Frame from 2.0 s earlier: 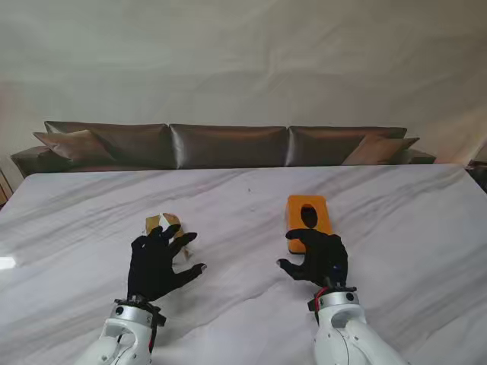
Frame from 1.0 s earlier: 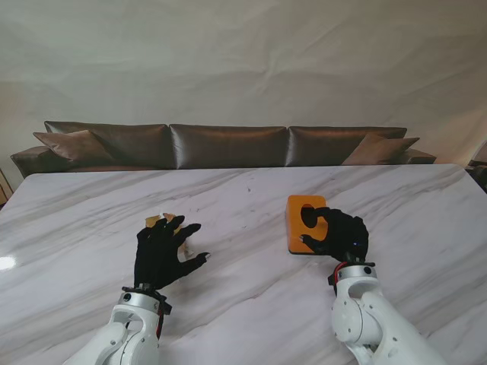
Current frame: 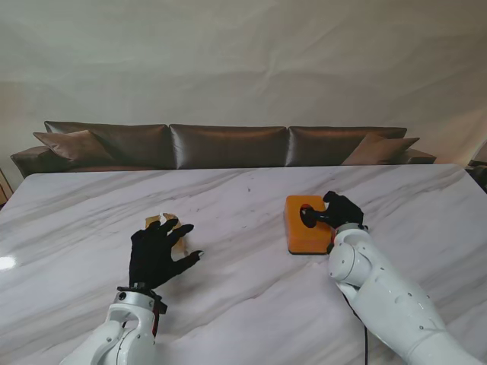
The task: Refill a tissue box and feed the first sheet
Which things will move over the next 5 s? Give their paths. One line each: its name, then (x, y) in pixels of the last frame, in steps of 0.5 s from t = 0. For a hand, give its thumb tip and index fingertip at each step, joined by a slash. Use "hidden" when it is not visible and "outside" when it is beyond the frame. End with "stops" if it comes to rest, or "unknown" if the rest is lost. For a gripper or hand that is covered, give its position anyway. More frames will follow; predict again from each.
orange tissue box cover: (307, 224) (289, 236) (271, 248) (255, 259) (248, 266) (248, 266) (248, 266) (248, 266) (248, 267) (249, 268) (250, 272)
black tissue box base: (307, 230) (289, 242) (271, 254) (255, 265) (248, 272) (248, 272) (248, 272) (248, 272) (248, 273) (249, 274) (250, 278)
left black-gloved robot hand: (202, 253)/(193, 227) (200, 255)/(191, 229) (198, 256)/(189, 231) (196, 257)/(187, 233) (197, 258)/(188, 234) (198, 257)/(190, 233) (198, 260)/(190, 233) (195, 262)/(188, 236) (193, 263)/(186, 237) stops
right black-gloved robot hand: (302, 212)/(325, 198) (284, 222)/(296, 207) (266, 232)/(267, 215) (249, 241)/(241, 222) (238, 245)/(229, 225) (233, 256)/(234, 229) (228, 278)/(234, 252) (226, 283)/(233, 256) (228, 286)/(233, 257) (232, 289)/(235, 260) (237, 294)/(238, 264)

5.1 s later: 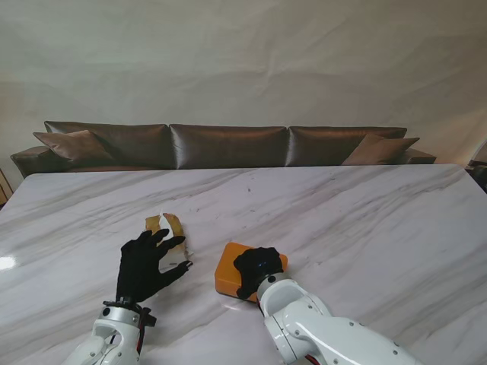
orange tissue box cover: (250, 274) (252, 272) (253, 271) (257, 255) (246, 234) (243, 234) (243, 238) (233, 240) (230, 241) stops
black tissue box base: (250, 279) (252, 278) (253, 276) (256, 261) (243, 241) (236, 241) (233, 243) (224, 243) (222, 243) stops
left black-gloved robot hand: (191, 263)/(184, 238) (190, 264)/(183, 239) (200, 259)/(193, 234) (210, 256)/(202, 229) (224, 251)/(210, 217) (230, 244)/(212, 210) (231, 244)/(218, 214) (229, 249)/(214, 229) (223, 252)/(214, 232) stops
right black-gloved robot hand: (239, 295)/(238, 265) (249, 301)/(236, 269) (250, 299)/(237, 267) (253, 282)/(244, 248) (241, 254)/(240, 221) (239, 252)/(246, 219) (237, 256)/(249, 226) (227, 261)/(240, 229) (218, 263)/(239, 231) stops

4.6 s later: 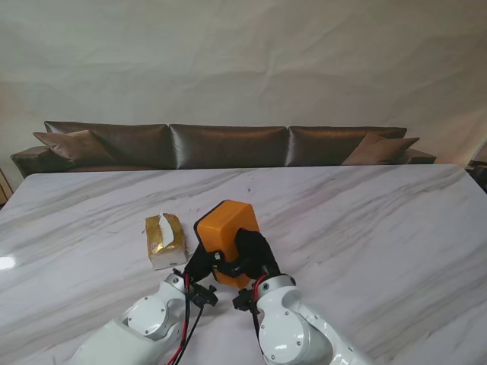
orange tissue box cover: (229, 243) (229, 242) (228, 241) (229, 239) (229, 239) (230, 239) (230, 239) (230, 240) (244, 234) (263, 226) (272, 229)
black tissue box base: (221, 243) (219, 242) (216, 241) (215, 242) (216, 242) (217, 242) (217, 243) (217, 245) (218, 251) (218, 257) (220, 254)
left black-gloved robot hand: (219, 255)/(214, 234) (222, 255)/(211, 232) (224, 255)/(208, 231) (226, 254)/(208, 230) (227, 255)/(208, 230) (227, 255)/(208, 230) (228, 256)/(208, 231) (227, 257)/(208, 232) (225, 264)/(216, 235) (227, 271)/(226, 237) (237, 272)/(229, 236)
right black-gloved robot hand: (215, 265)/(239, 232) (216, 263)/(240, 231) (215, 263)/(239, 229) (218, 263)/(241, 227) (219, 263)/(241, 226) (220, 264)/(241, 225) (221, 264)/(241, 225) (221, 265)/(241, 225) (231, 257)/(252, 221) (247, 247)/(269, 217) (257, 251)/(277, 220)

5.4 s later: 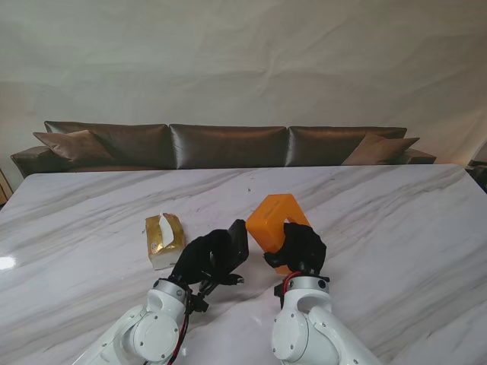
orange tissue box cover: (280, 233) (284, 238) (287, 241) (288, 239) (288, 237) (288, 234) (289, 236) (287, 237) (275, 235) (266, 231) (262, 231)
black tissue box base: (225, 258) (236, 265) (244, 274) (245, 281) (246, 284) (247, 287) (250, 287) (252, 294) stops
left black-gloved robot hand: (242, 280)/(232, 237) (253, 289)/(245, 242) (257, 301)/(250, 250) (258, 309)/(252, 257) (259, 312)/(253, 260) (260, 315)/(253, 262) (255, 305)/(259, 259) (234, 294)/(256, 249) (244, 284)/(253, 231) (250, 278)/(250, 229) (252, 276)/(248, 232)
right black-gloved robot hand: (265, 255)/(285, 224) (269, 262)/(291, 231) (272, 266)/(294, 234) (274, 264)/(295, 232) (273, 261)/(295, 229) (273, 259)/(294, 226) (274, 259)/(295, 227) (271, 259)/(294, 227) (256, 250)/(286, 225) (244, 244)/(278, 224) (239, 243)/(274, 227)

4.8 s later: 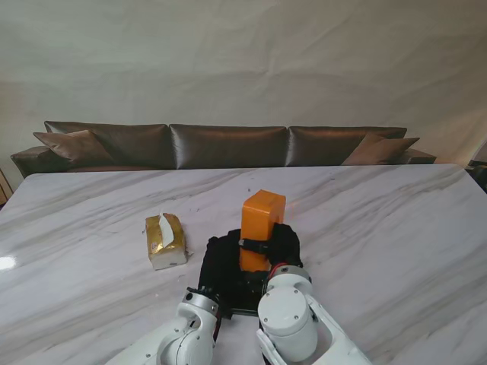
orange tissue box cover: (263, 230) (261, 233) (267, 236) (263, 235) (262, 233) (264, 227) (263, 224) (264, 221) (265, 218) (257, 207) (258, 205)
left black-gloved robot hand: (251, 277)/(248, 232) (253, 275)/(247, 231) (253, 275)/(247, 233) (249, 272)/(240, 233) (250, 269)/(238, 232) (250, 260)/(235, 222) (248, 254)/(233, 217) (251, 251)/(233, 217) (256, 247)/(232, 217) (250, 240)/(228, 212) (242, 233)/(229, 201)
right black-gloved robot hand: (240, 243)/(275, 225) (238, 243)/(274, 230) (237, 247)/(280, 239) (234, 240)/(276, 242) (237, 242)/(273, 242) (240, 239)/(273, 238) (241, 240)/(270, 237) (245, 238)/(270, 235) (252, 239)/(269, 232) (260, 247)/(258, 232) (271, 256)/(267, 240)

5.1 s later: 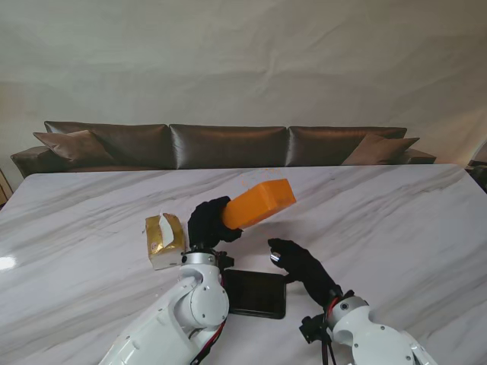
orange tissue box cover: (258, 205) (255, 208) (255, 217) (255, 220) (255, 222) (254, 222) (253, 221) (253, 222) (254, 226) (256, 235) (256, 236)
left black-gloved robot hand: (241, 232)/(230, 199) (231, 229)/(232, 194) (230, 234)/(237, 201) (233, 236)/(239, 203) (238, 238)/(240, 205) (239, 237)/(241, 205) (238, 236)/(242, 205) (240, 237)/(243, 206) (243, 243)/(244, 214) (243, 256)/(243, 235) (248, 255)/(243, 236)
right black-gloved robot hand: (273, 257)/(269, 242) (274, 260)/(272, 244) (275, 261)/(273, 245) (275, 262)/(273, 247) (275, 263)/(274, 249) stops

